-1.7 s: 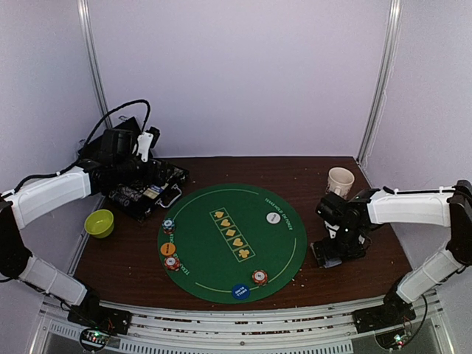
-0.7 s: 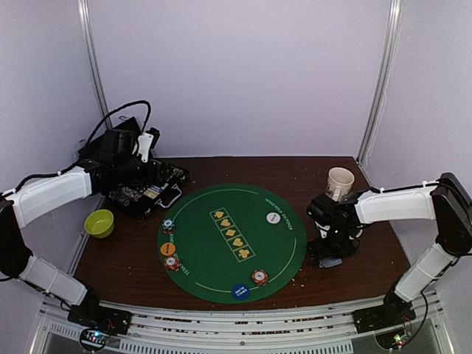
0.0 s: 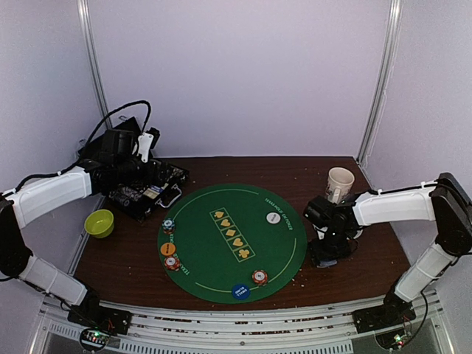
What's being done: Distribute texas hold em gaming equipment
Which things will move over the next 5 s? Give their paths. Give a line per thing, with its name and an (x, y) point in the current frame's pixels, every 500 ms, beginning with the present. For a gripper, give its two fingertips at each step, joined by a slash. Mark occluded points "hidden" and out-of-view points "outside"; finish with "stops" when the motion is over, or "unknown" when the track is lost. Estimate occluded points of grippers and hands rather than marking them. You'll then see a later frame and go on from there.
deck of blue-backed cards: (323, 255) (299, 234) (276, 213) (249, 213) (229, 215) (225, 215) (227, 215) (227, 215) (227, 215) (239, 217) (257, 221)
blue-backed playing card: hidden hidden hidden hidden hidden hidden (220, 213) (215, 213) (208, 229) (206, 257) (207, 261)
robot's left gripper: (147, 162)/(172, 171) (147, 162)/(172, 171) (161, 166)/(180, 170) (203, 197)/(211, 195) (212, 209)/(220, 207) (218, 206)/(223, 206) (213, 207)/(218, 209) (211, 207)/(217, 208) (208, 204)/(212, 205) (192, 204)/(196, 205) (192, 245)/(201, 252)
robot's right gripper: (314, 262)/(333, 257) (319, 260)/(334, 254) (278, 226)/(290, 214) (240, 219)/(247, 204) (233, 225)/(237, 209) (232, 223)/(236, 207) (235, 224)/(239, 207) (235, 223)/(239, 207) (235, 221)/(239, 206) (240, 219)/(244, 204) (265, 228)/(270, 214)

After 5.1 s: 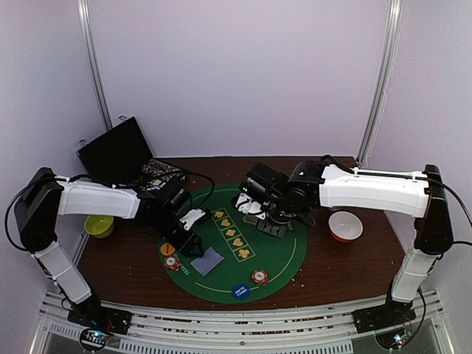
deck of blue-backed cards: (259, 221) (261, 221) (263, 221) (263, 221) (264, 221) (265, 221) (265, 221) (266, 222) (262, 218) (252, 214) (242, 213)
blue-backed playing card: (207, 261) (208, 262) (209, 263) (210, 262) (210, 262) (213, 263) (203, 255) (193, 247) (189, 243) stops
robot's left gripper: (193, 248)/(202, 255) (201, 256)/(203, 257) (202, 241)/(202, 241) (195, 234)/(201, 242) (202, 254)/(209, 267) (209, 262)/(209, 262) (187, 239)/(187, 239) (183, 238)/(183, 238) (189, 196)/(203, 211) (218, 200)/(227, 198) (225, 205)/(230, 198)
robot's right gripper: (266, 228)/(272, 214) (267, 230)/(273, 216) (270, 227)/(276, 214) (271, 227)/(277, 214) (271, 227)/(277, 213) (272, 227)/(278, 213) (273, 228)/(279, 214) (273, 228)/(279, 215) (270, 227)/(276, 214) (256, 219)/(261, 206) (247, 218)/(251, 204)

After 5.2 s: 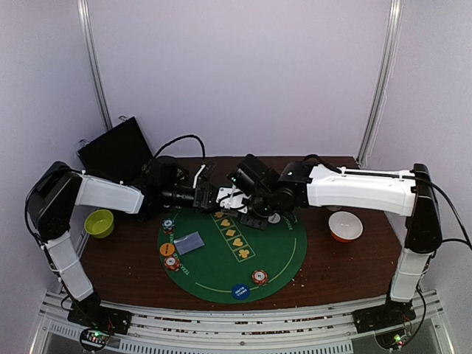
robot's left gripper: (227, 207)/(232, 202) (230, 208)/(231, 207) (229, 206)/(229, 206) (228, 208)/(228, 208) (227, 204)/(228, 203) (229, 207)/(229, 207) (230, 211)/(230, 212) (227, 206)/(227, 206) (226, 201)/(226, 201) (225, 204)/(226, 204) (226, 208)/(226, 208)
robot's right gripper: (244, 218)/(248, 205) (243, 218)/(246, 204) (235, 228)/(244, 196) (234, 228)/(240, 202) (235, 220)/(239, 203) (235, 223)/(240, 202) (234, 231)/(245, 200) (232, 226)/(241, 197) (232, 218)/(238, 200) (233, 219)/(238, 203) (234, 220)/(239, 205)

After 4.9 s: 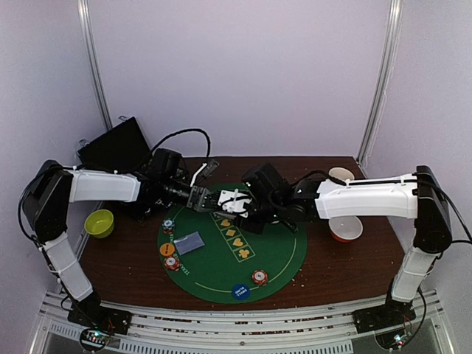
deck of blue-backed cards: (229, 215) (234, 220) (268, 244) (274, 245) (280, 246) (283, 246) (281, 246) stops
robot's left gripper: (226, 209)/(227, 208) (232, 216)/(232, 215) (262, 241)/(263, 240) (271, 243)/(277, 242) (267, 235)/(276, 235) (264, 236)/(271, 236) (264, 237)/(271, 237) (264, 237)/(271, 236) (261, 235)/(268, 235) stops
robot's right gripper: (234, 221)/(239, 205) (237, 233)/(248, 205) (272, 245)/(293, 223) (291, 250)/(313, 243) (299, 240)/(316, 241) (295, 247)/(308, 253) (285, 244)/(297, 250) (282, 241)/(301, 249) (274, 235)/(293, 221) (275, 252)/(286, 231) (276, 254)/(287, 232)

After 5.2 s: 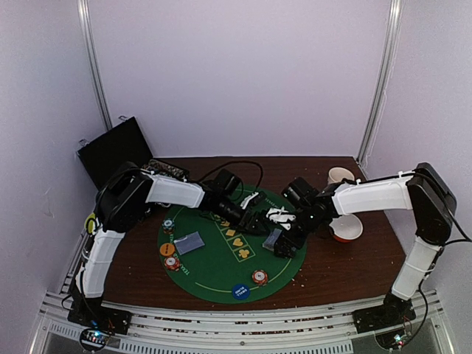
robot's left gripper: (260, 234)/(269, 233) (260, 234)/(269, 233) (260, 234)/(269, 233) (260, 234)/(269, 234) (261, 235)/(270, 234) (263, 235)/(271, 234) (264, 235)/(272, 235) (265, 235)/(273, 234) (269, 238)/(270, 237) (268, 236)/(268, 236) (268, 231)/(269, 230)
robot's right gripper: (275, 255)/(287, 233) (281, 258)/(293, 235) (278, 259)/(289, 235) (280, 250)/(294, 226) (279, 260)/(291, 237) (280, 256)/(289, 239) (278, 253)/(284, 238) (280, 247)/(284, 232) (280, 244)/(284, 228) (277, 246)/(285, 217) (277, 244)/(283, 223)

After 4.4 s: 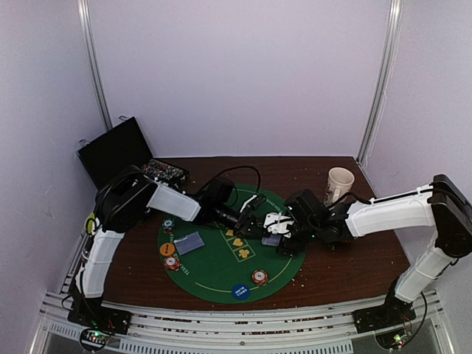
deck of blue-backed cards: (277, 240) (277, 237) (276, 234) (275, 229) (274, 226) (275, 224) (276, 220) (282, 221) (285, 221) stops
blue-backed playing card: hidden hidden hidden (273, 226) (271, 223) (270, 218) (266, 210) (243, 214) (217, 249) (214, 275) (215, 281)
robot's left gripper: (268, 237)/(269, 237) (269, 232)/(269, 231) (267, 233)/(269, 231) (265, 225)/(268, 225) (262, 219)/(264, 219) (261, 219)/(261, 219) (258, 207)/(258, 207) (231, 200)/(231, 200) (210, 247)/(210, 247) (203, 273)/(203, 273) (209, 276)/(209, 276)
robot's right gripper: (277, 248)/(285, 218) (277, 245)/(283, 220) (279, 241)/(283, 225) (280, 237)/(285, 221) (279, 235)/(284, 220) (279, 235)/(285, 220) (284, 232)/(290, 217) (287, 229)/(293, 214) stops

